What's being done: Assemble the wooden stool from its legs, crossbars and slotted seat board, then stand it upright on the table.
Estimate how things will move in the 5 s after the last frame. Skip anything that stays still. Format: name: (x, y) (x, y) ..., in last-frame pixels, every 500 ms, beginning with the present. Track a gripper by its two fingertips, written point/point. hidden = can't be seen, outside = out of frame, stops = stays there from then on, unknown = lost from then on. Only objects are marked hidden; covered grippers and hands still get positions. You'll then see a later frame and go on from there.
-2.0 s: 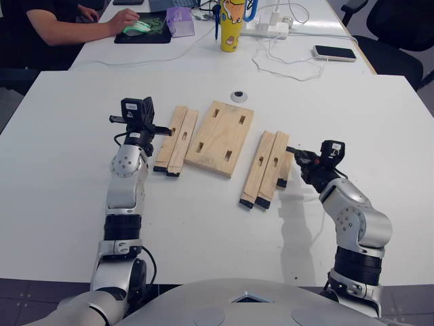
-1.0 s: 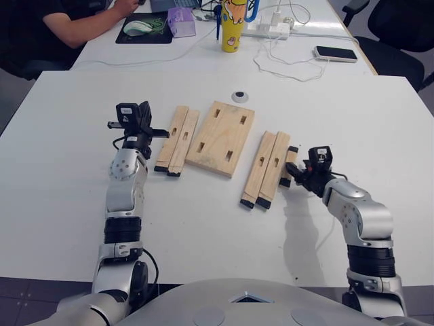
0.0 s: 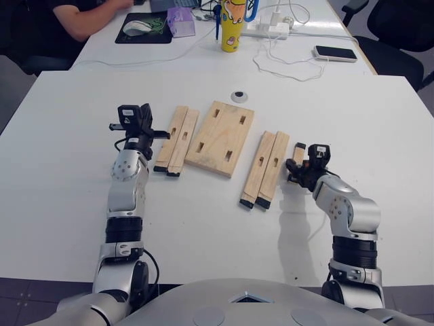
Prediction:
short wooden crossbar with black ends: (296, 163) (306, 154) (264, 138) (231, 125) (232, 129) (226, 130) (196, 119) (165, 108) (167, 113) (170, 117) (174, 119)
left gripper: (142, 106)/(148, 103) (165, 103)/(174, 102) (204, 104)/(202, 100) (234, 105)/(224, 100) (233, 106)/(224, 103) (225, 105)/(216, 104) (188, 94)/(179, 93) (151, 84)/(142, 83) (157, 90)/(149, 88) (163, 96)/(155, 93) (170, 96)/(164, 94)
right gripper: (287, 160)/(304, 162) (301, 162)/(312, 162) (261, 146)/(272, 142) (229, 134)/(240, 126) (229, 138)/(240, 129) (230, 141)/(242, 132) (239, 140)/(253, 131) (248, 140)/(264, 131) (245, 140)/(261, 131) (242, 140)/(258, 131) (239, 140)/(255, 131)

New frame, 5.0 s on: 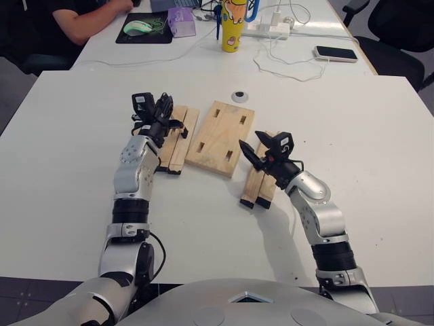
left gripper: (171, 96)/(165, 93) (180, 100)/(175, 97) (182, 103)/(177, 100) (180, 111)/(165, 111) (163, 51)/(145, 50) (173, 49)/(163, 50) (182, 29)/(167, 29) (185, 24)/(166, 23) (188, 19)/(166, 16) (189, 47)/(167, 44) (189, 92)/(170, 89)
right gripper: (239, 140)/(255, 131) (238, 139)/(254, 130) (237, 139)/(253, 130) (237, 139)/(252, 130) (235, 140)/(251, 131) (232, 141)/(248, 132) (230, 140)/(246, 132) (230, 140)/(246, 131) (229, 139)/(245, 131) (231, 139)/(247, 130) (235, 138)/(251, 129)

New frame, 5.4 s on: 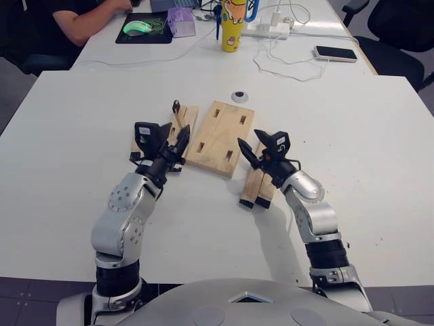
short wooden crossbar with black ends: (180, 118) (181, 118) (183, 119) (181, 118) (180, 118) (180, 118) (180, 118) (187, 124) (199, 134) (206, 137) (209, 115)
slotted wooden stool leg: (184, 139) (184, 139) (184, 139) (184, 139) (184, 139) (184, 139) (184, 139) (184, 141) (184, 139) (183, 137) (187, 119)
left gripper: (189, 125)/(172, 122) (185, 147)/(169, 147) (184, 163)/(170, 164) (183, 159)/(168, 160) (182, 160)/(165, 160) (187, 159)/(169, 161) (188, 151)/(170, 153) (182, 160)/(167, 158) (180, 159)/(167, 157) (179, 154)/(167, 153) (181, 136)/(169, 136)
right gripper: (238, 137)/(254, 129) (237, 140)/(253, 131) (237, 141)/(253, 133) (236, 143)/(252, 134) (235, 143)/(252, 134) (233, 145)/(248, 137) (231, 144)/(247, 135) (231, 145)/(247, 136) (230, 144)/(246, 135) (235, 139)/(251, 132) (252, 126)/(268, 123)

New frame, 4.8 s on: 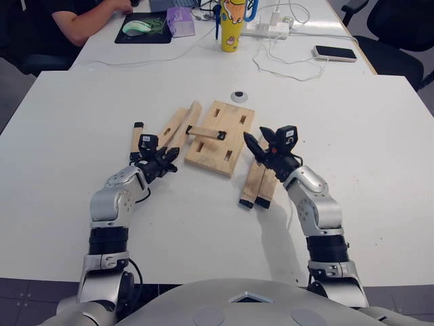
short wooden crossbar with black ends: (206, 133) (209, 95) (213, 84) (227, 102) (234, 111) (234, 111) (253, 101) (290, 76) (300, 66) (291, 73) (281, 79)
slotted wooden stool leg: (183, 134) (198, 99) (219, 88) (233, 105) (238, 114) (238, 117) (259, 112) (297, 92) (306, 84) (297, 89) (288, 94)
wooden seat board with four slots: (220, 139) (220, 139) (220, 139) (220, 139) (220, 139) (220, 139) (220, 139) (221, 137) (224, 136) (229, 136) (235, 135)
left gripper: (179, 148)/(167, 147) (182, 125)/(170, 126) (188, 122)/(176, 125) (199, 136)/(187, 137) (204, 142)/(191, 143) (205, 142)/(191, 143) (186, 132)/(175, 126) (190, 156)/(186, 140) (203, 174)/(204, 155) (207, 170)/(207, 151) (212, 166)/(211, 147)
right gripper: (243, 132)/(260, 126) (259, 113)/(273, 103) (260, 93)/(275, 68) (255, 90)/(271, 60) (257, 95)/(259, 70) (259, 96)/(256, 77) (284, 93)/(281, 78) (324, 77)/(323, 62) (335, 69)/(334, 55) (325, 74)/(324, 60) (316, 79)/(314, 65)

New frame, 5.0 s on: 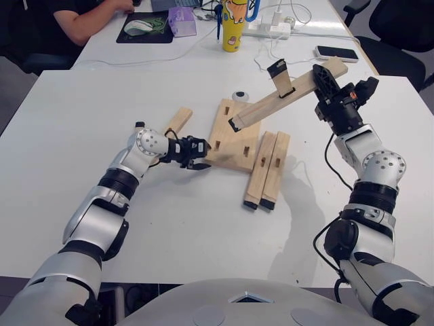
short wooden crossbar with black ends: (281, 79) (280, 85) (276, 106) (272, 120) (270, 123) (268, 126) (266, 127) (266, 126) (264, 132) stops
slotted wooden stool leg: (288, 94) (292, 99) (306, 112) (304, 127) (302, 130) (301, 133) (299, 133) (298, 132) (298, 136) stops
wooden seat board with four slots: (235, 135) (232, 140) (232, 148) (233, 151) stops
slotted wooden stool leg: (260, 170) (263, 171) (268, 173) stops
slotted wooden stool leg: (275, 170) (278, 171) (283, 173) stops
left gripper: (212, 166)/(211, 147) (210, 174)/(210, 155) (216, 185)/(213, 166) (220, 189)/(214, 172) stops
right gripper: (316, 79)/(314, 65) (318, 84)/(317, 70) (327, 96)/(325, 84) (324, 110)/(322, 100) (322, 113)/(320, 102) (319, 115)/(317, 104) (317, 115)/(315, 105) (317, 113)/(314, 103) (317, 119)/(314, 109) stops

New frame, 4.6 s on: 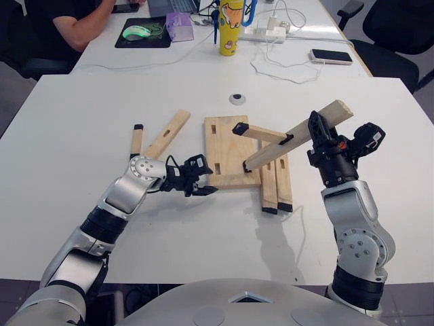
short wooden crossbar with black ends: (262, 134) (265, 132) (256, 137) (244, 144) (234, 148) (232, 138) (230, 128) (230, 122) stops
slotted wooden stool leg: (298, 137) (301, 136) (293, 137) (282, 138) (273, 137) (270, 128) (267, 118) (266, 113) stops
wooden seat board with four slots: (231, 152) (231, 152) (230, 153) (229, 154) (227, 153) (226, 145) (224, 137) (223, 132) stops
left gripper: (218, 189)/(213, 172) (218, 189)/(213, 172) (219, 191)/(213, 174) (219, 193)/(213, 176) (220, 194)/(214, 177) (224, 194)/(218, 175) (228, 194)/(221, 174) (228, 197)/(222, 176) (224, 201)/(216, 182) (222, 195)/(211, 178) (223, 195)/(212, 178)
right gripper: (317, 120)/(313, 111) (320, 120)/(317, 110) (305, 119)/(308, 114) (287, 118)/(296, 119) (272, 115)/(286, 122) (270, 105)/(284, 112) (268, 95)/(282, 102) (286, 75)/(307, 81) (311, 73)/(343, 77) (262, 180)/(282, 175) (257, 180)/(276, 177)

